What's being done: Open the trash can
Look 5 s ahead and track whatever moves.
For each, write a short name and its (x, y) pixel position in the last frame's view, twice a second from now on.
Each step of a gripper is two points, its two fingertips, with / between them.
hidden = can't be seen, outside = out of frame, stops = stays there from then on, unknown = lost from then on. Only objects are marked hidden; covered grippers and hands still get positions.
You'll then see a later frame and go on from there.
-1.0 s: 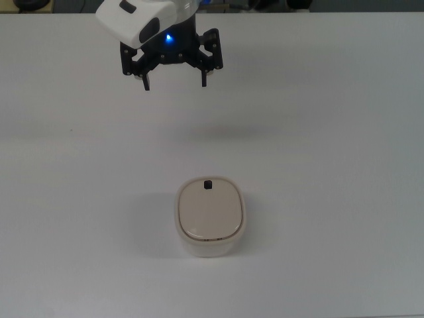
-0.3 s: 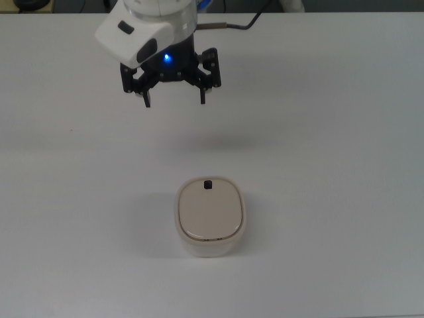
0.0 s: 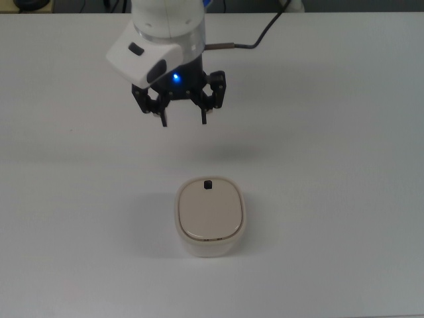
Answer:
gripper: (167, 123)/(203, 121) (195, 150)/(203, 150) (204, 171)/(205, 171) (202, 186)/(203, 186) (203, 190)/(203, 190) (200, 176)/(200, 176) (172, 134)/(191, 136) (153, 101)/(199, 106) (143, 85)/(194, 91) stops

